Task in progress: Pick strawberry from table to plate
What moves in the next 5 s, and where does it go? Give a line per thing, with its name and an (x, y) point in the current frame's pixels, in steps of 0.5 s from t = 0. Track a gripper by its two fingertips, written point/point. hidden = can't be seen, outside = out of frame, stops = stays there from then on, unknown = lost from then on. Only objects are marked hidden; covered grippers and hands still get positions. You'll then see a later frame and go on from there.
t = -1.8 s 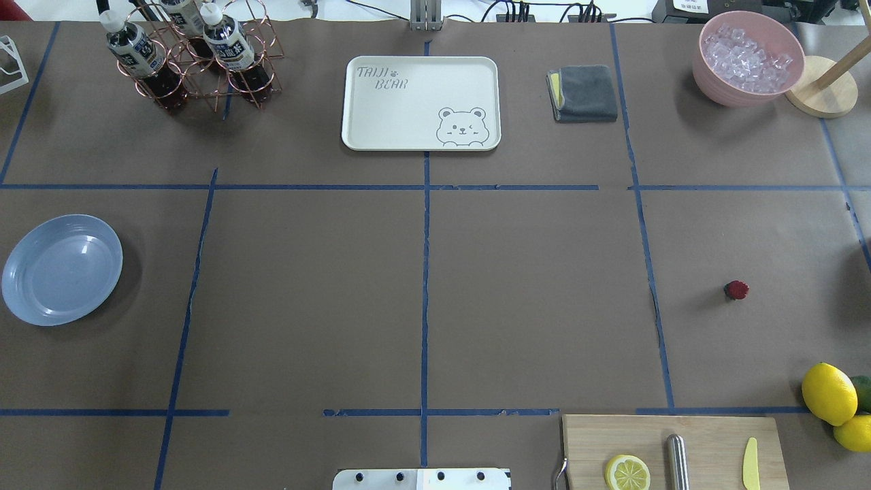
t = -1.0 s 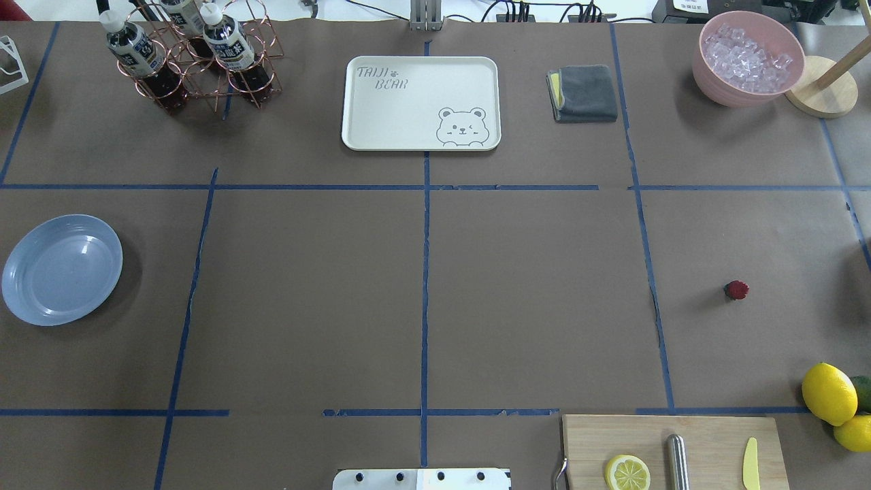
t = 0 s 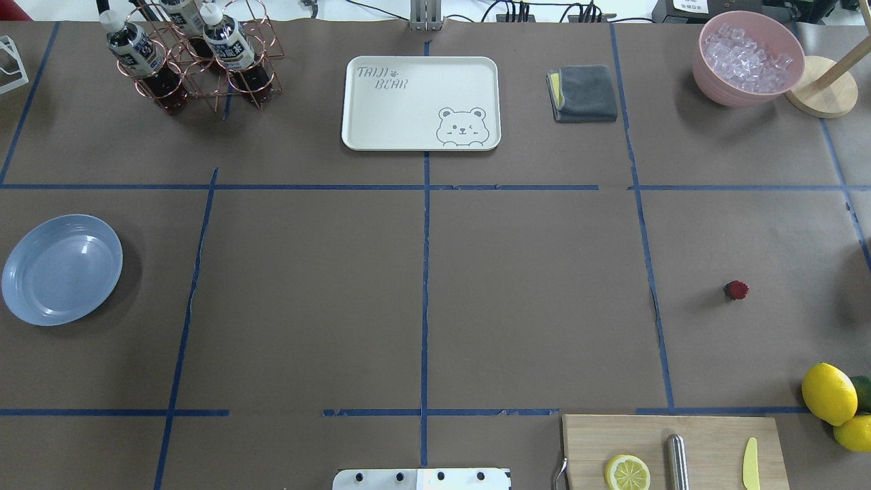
blue plate: (63, 270) (63, 270) (63, 270) (63, 270) (63, 270) (64, 277) (107, 246) (235, 194) (379, 227) (405, 248) (420, 267)
robot's left gripper: outside outside outside outside (5, 271)/(28, 278) (24, 277)/(32, 280) (59, 247)/(61, 248) (211, 203)/(213, 203) (346, 248)/(349, 247) (376, 279)/(379, 279) (375, 284)/(377, 284)

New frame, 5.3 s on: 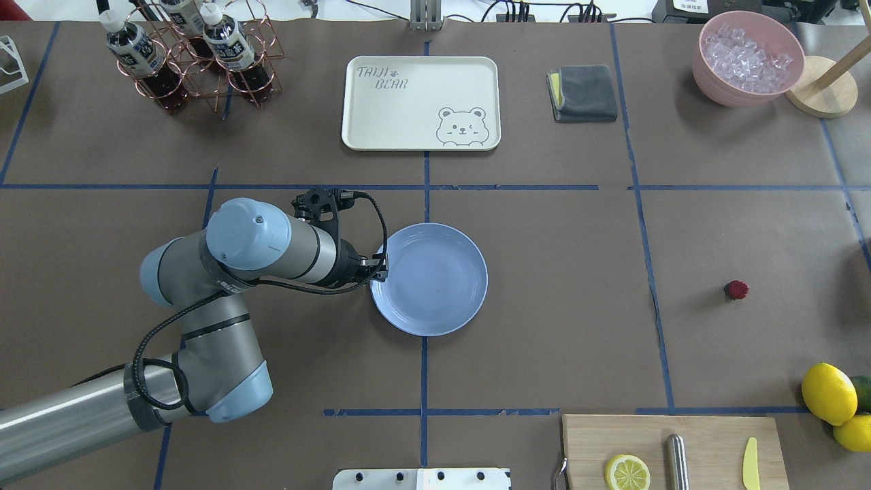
red strawberry: (736, 290) (736, 290) (736, 290) (736, 290) (736, 290) (736, 290) (736, 290) (736, 290) (736, 290) hidden (527, 249)
robot's left gripper: (369, 282)/(379, 281) (248, 227)/(292, 230) outside/(43, 182) outside outside outside outside outside outside stops
robot's right gripper: outside outside (799, 132)/(843, 126) (755, 149)/(797, 140) (726, 195)/(774, 182) (718, 258)/(764, 243) (719, 289)/(760, 273) (720, 293)/(753, 279) (727, 291)/(746, 283) (685, 275)/(700, 270) (530, 247)/(547, 245)

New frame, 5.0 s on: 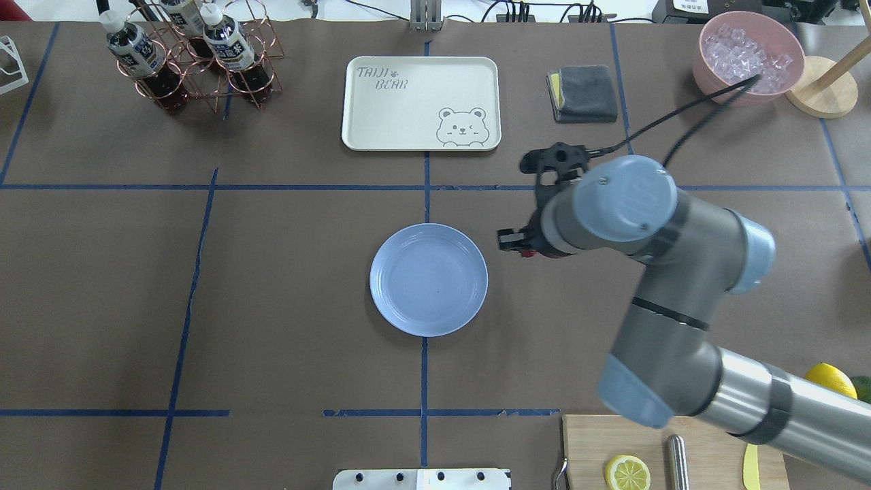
red strawberry: (527, 249) hidden hidden hidden hidden (426, 283) stops
robot's right gripper: (525, 247)/(543, 244) (432, 251)/(450, 250) (422, 278)/(439, 276) (420, 284)/(436, 282) (411, 248)/(458, 242) (534, 161)/(586, 147) (743, 140)/(798, 129) outside outside outside outside

